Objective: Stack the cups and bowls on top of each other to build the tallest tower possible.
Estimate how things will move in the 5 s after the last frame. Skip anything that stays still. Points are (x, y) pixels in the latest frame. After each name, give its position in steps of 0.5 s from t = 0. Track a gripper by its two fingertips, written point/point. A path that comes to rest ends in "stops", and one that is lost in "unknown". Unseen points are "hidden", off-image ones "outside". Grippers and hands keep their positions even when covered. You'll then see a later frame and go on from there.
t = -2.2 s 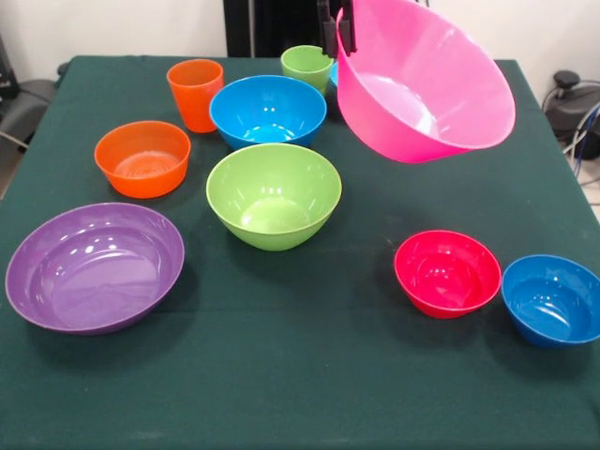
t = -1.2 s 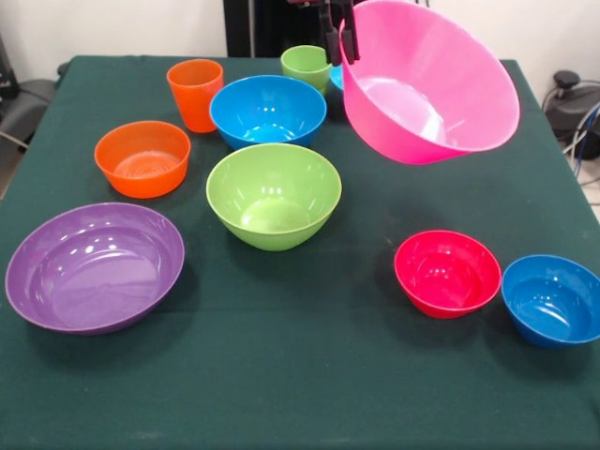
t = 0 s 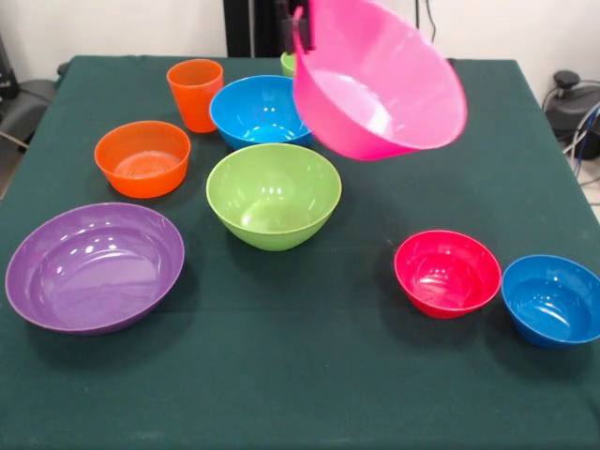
large pink bowl: (378, 75) (310, 80) (285, 101) (276, 120) (270, 138) (268, 145) stops
gripper: (303, 51)/(303, 51) (235, 51)/(235, 51) (209, 70)/(209, 70) (200, 91)/(200, 91) (189, 121)/(189, 121) (191, 126)/(191, 126) stops

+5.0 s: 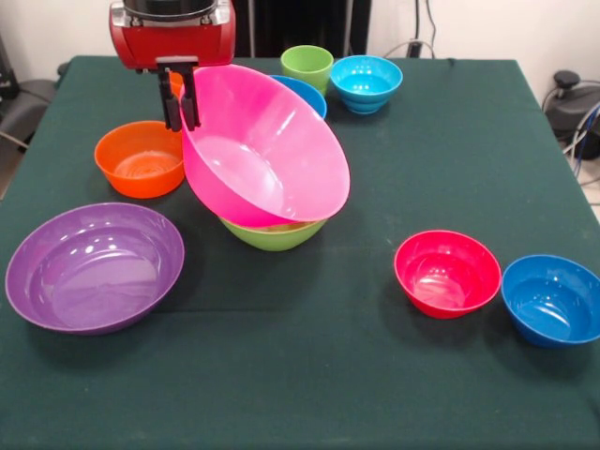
large pink bowl: (264, 147) (263, 147) (263, 148) (261, 148) (260, 148) (260, 148) (262, 151) (271, 161) stops
gripper: (190, 128)/(190, 128) (189, 129)/(189, 129) (189, 129)/(189, 129) (187, 129)/(187, 129) (186, 129)/(186, 129) (185, 129)/(185, 129) (185, 129)/(185, 129) (206, 128)/(164, 130) (209, 127)/(167, 129) (210, 131)/(169, 135) (240, 146)/(200, 147)

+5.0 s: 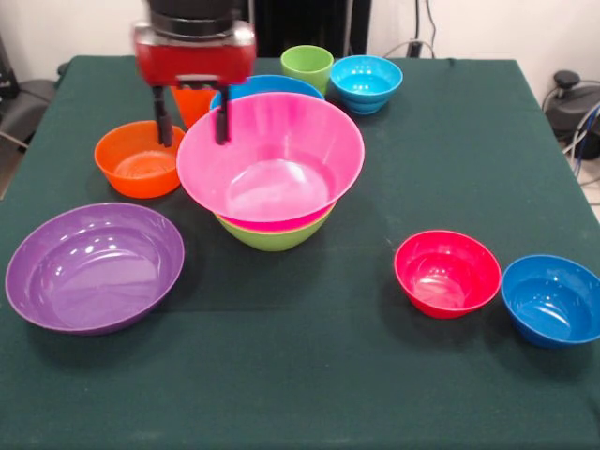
large pink bowl: (271, 161) (271, 161) (269, 161) (264, 161) (258, 163) (242, 172) (227, 179) (225, 180) (238, 157) (254, 91) (239, 43)
green bowl: (273, 198) (273, 198) (270, 198) (265, 196) (259, 199) (247, 207) (237, 213) (238, 216) (247, 217) (254, 217) (254, 217)
gripper: (220, 143)/(180, 144) (350, 161)/(315, 161) (391, 192)/(355, 190) (347, 218)/(312, 214) (341, 232)/(306, 228) (331, 228)/(296, 224) (304, 214)/(304, 214) (302, 213)/(302, 212) (326, 176)/(326, 176) (326, 98)/(326, 98) (319, 31)/(319, 31)

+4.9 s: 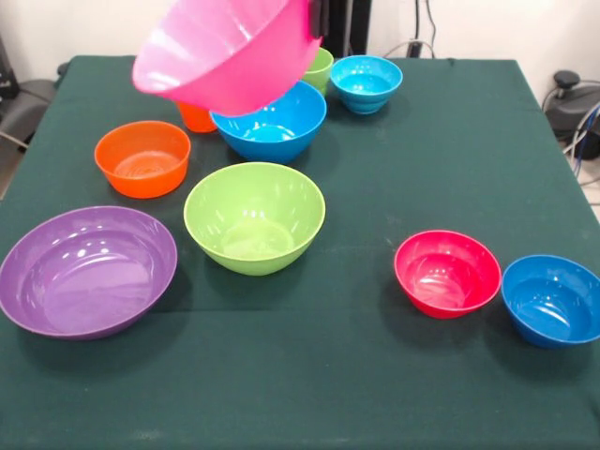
large pink bowl: (230, 44) (278, 39) (309, 33) (336, 15) (366, 5) (368, 1) (366, 0) (382, 0) hidden hidden hidden
gripper: (308, 44)/(308, 44) (354, 32)/(354, 32) (409, 38)/(409, 38) (420, 21)/(420, 21) (472, 1)/(472, 1) outside outside outside outside outside outside

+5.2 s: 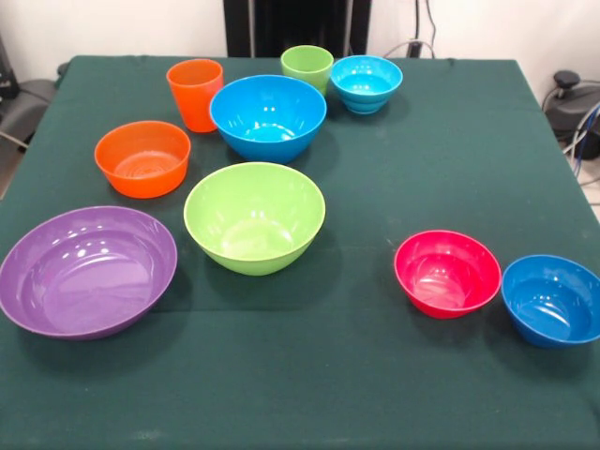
large pink bowl: hidden hidden (403, 0) (410, 11) (433, 78) (477, 157) (481, 154) stops
green bowl: (254, 217) (254, 217) (254, 217) (254, 217) (248, 219) (239, 220) stops
small red bowl: (447, 274) (447, 274) (447, 274) (447, 274) (447, 279) (447, 287) stops
gripper: outside outside outside outside (513, 8)/(502, 7) (531, 9)/(483, 5) (531, 9)/(483, 5) (511, 33)/(466, 26) (464, 133)/(429, 125) (419, 181)/(386, 174) (373, 188)/(339, 179)

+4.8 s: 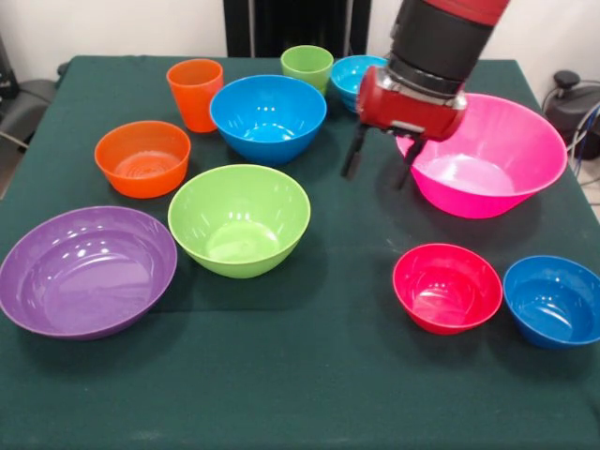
gripper: (391, 188)/(357, 180) (342, 189)/(307, 178) (311, 187)/(274, 175) (325, 213)/(287, 202) (333, 238)/(297, 228) (303, 246)/(303, 246) (307, 261)/(307, 261) (333, 266)/(330, 266) (361, 273)/(323, 266) (353, 255)/(314, 248) (348, 177)/(307, 169)

